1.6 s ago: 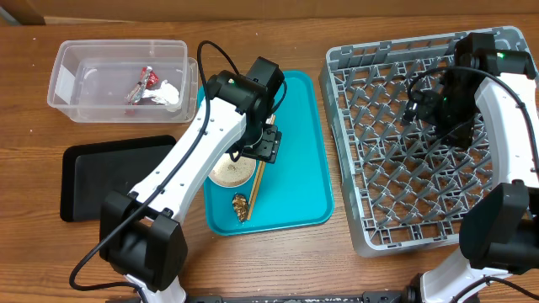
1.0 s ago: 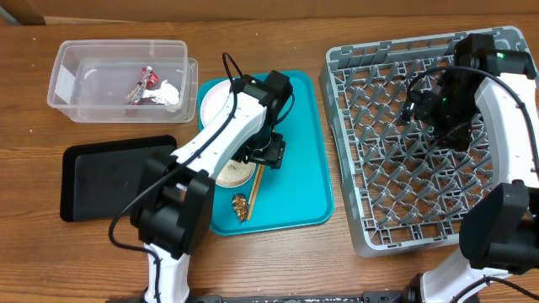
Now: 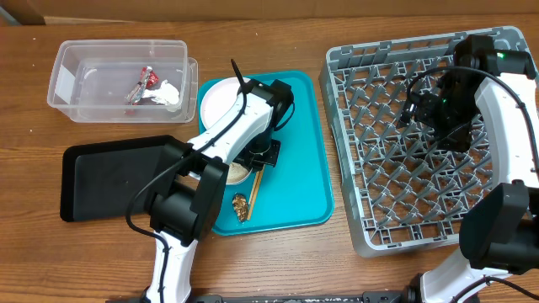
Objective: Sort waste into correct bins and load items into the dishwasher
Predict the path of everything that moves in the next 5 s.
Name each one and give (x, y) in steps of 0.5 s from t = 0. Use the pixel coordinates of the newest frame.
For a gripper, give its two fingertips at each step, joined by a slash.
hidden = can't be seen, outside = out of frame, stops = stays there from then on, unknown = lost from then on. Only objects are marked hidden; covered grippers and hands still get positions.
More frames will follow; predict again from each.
small pale pink bowl: (230, 163) (198, 160) (167, 156) (147, 151) (134, 143) (127, 141) (147, 142) (228, 143) (275, 145) (282, 148) (282, 148)
white rice: (231, 166) (198, 164) (165, 163) (150, 169) (141, 177) (128, 183) stops
robot's left gripper: (252, 171)/(252, 171) (235, 144)/(236, 144) (186, 137)/(186, 137) (166, 145)/(166, 145) (131, 140)/(131, 140) (129, 137)/(129, 137) (138, 139)/(138, 139) (248, 140)/(248, 140) (288, 159)/(291, 160) (260, 147)/(283, 154) (164, 140)/(191, 132)
robot's right gripper: (398, 128)/(437, 146) (398, 129)/(438, 146) (398, 129)/(438, 146) (398, 129)/(438, 147) (399, 130)/(439, 147) (399, 130)/(439, 147) (399, 129)/(439, 146) (399, 128)/(439, 144) (399, 127)/(439, 144) (399, 127)/(439, 143) (357, 90)/(399, 95)

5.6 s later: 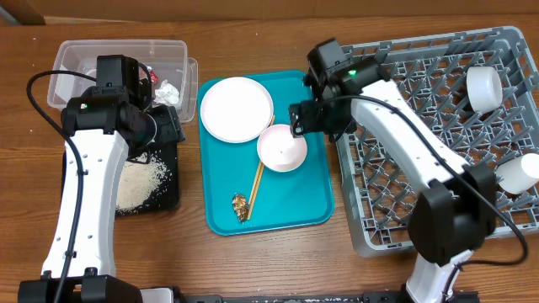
small pale pink bowl: (282, 148) (282, 148) (282, 148) (287, 149) (303, 122) (381, 31) (436, 37) (452, 72) (428, 76) hidden hidden
robot's right gripper: (294, 133)/(329, 130) (296, 148)/(323, 146) (302, 154)/(318, 153) (310, 154)/(310, 154) (321, 127)/(321, 127) (424, 29)/(425, 29) (508, 56)/(508, 56) (459, 95)/(460, 95) (418, 117)/(432, 121) (411, 120)/(431, 126) (343, 70)/(369, 74)

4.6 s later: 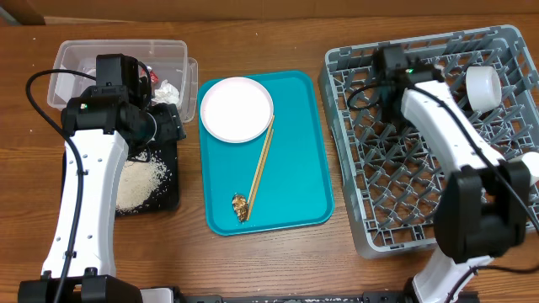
pale pink plate: (237, 109) (237, 109) (237, 109) (237, 109) (274, 89) (336, 56) (398, 22) (397, 57) (390, 75) (385, 84) (383, 88)
robot's left gripper: (152, 140)/(181, 129) (150, 141)/(182, 129) (128, 158)/(162, 145) (122, 160)/(157, 145) (122, 159)/(158, 144) (123, 158)/(159, 143) (123, 155)/(159, 140) (125, 155)/(161, 140) (127, 154)/(163, 138) stops
robot's right gripper: (409, 112)/(434, 119) (324, 76)/(349, 78) (270, 99)/(293, 96) (265, 113)/(282, 110) (276, 103)/(276, 103) (334, 48)/(335, 48) (435, 30)/(435, 30) (420, 69)/(420, 69) (400, 86)/(404, 86) (356, 77)/(400, 82) (275, 129)/(309, 132)

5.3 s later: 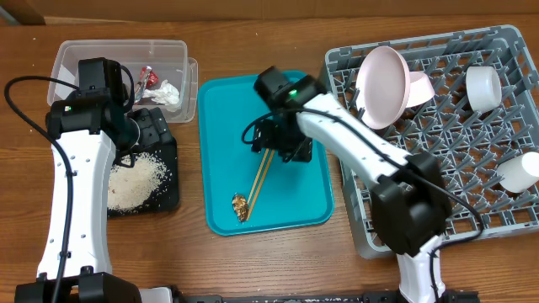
wooden chopstick: (264, 176) (264, 176) (264, 176) (265, 176) (268, 177) (269, 178) (268, 178) (289, 168) (332, 146) (360, 143) (359, 162)
robot's right gripper: (260, 154)/(293, 161) (269, 169)/(297, 177) (269, 170)/(298, 178) (267, 168)/(294, 177) (273, 168)/(301, 176) (265, 176)/(278, 180) (270, 179)/(271, 180) (295, 173)/(295, 173) (337, 138)/(337, 138) (362, 149)/(362, 149) (356, 161)/(369, 157)

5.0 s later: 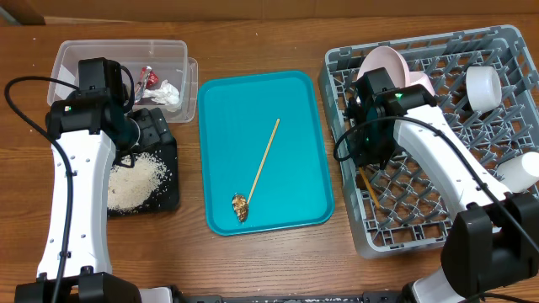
wooden chopstick: (264, 162) (264, 162) (264, 162) (264, 162) (276, 167) (289, 167) (318, 153) (362, 139) (355, 162) hidden hidden
robot's left gripper: (126, 152)/(164, 135) (126, 152)/(164, 135) (126, 152)/(164, 135) (125, 152)/(164, 135) (125, 152)/(164, 135) (126, 152)/(164, 135) (125, 152)/(165, 135) (130, 151)/(169, 134) (136, 153)/(175, 135) (180, 152)/(223, 150) (217, 194)/(255, 204)
robot's right gripper: (356, 162)/(370, 157) (327, 110)/(352, 102) (267, 135)/(294, 133) (257, 163)/(283, 164) (276, 168)/(282, 168) (293, 171)/(294, 171) (322, 149)/(322, 149) (362, 137)/(362, 137) (355, 155)/(367, 152) (370, 123)/(398, 122) (417, 109)/(454, 122)

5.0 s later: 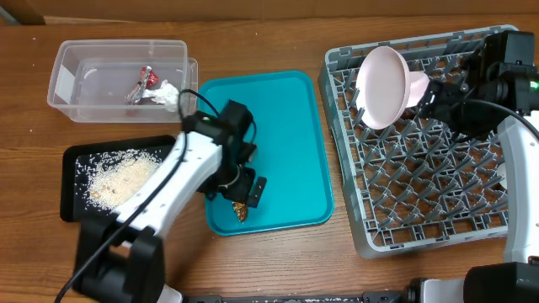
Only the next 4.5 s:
brown food scrap: (240, 207) (240, 207) (239, 207) (238, 206) hidden hidden (143, 163) (143, 163) (143, 163) hidden
robot's left gripper: (217, 194)/(255, 204) (222, 210)/(255, 219) (235, 213)/(244, 216) (236, 209)/(238, 209) (165, 157)/(167, 156) (142, 163)/(144, 162) (143, 168)/(150, 165) (140, 169)/(151, 164) (163, 116)/(189, 110) (166, 175)/(193, 169)
robot's right gripper: (417, 109)/(454, 122) (416, 108)/(452, 122) (416, 109)/(452, 122) (416, 109)/(452, 122) (416, 109)/(452, 122) (416, 109)/(452, 122) (416, 109)/(452, 122) (415, 108)/(453, 121) (352, 86)/(389, 88) (354, 133)/(395, 133)

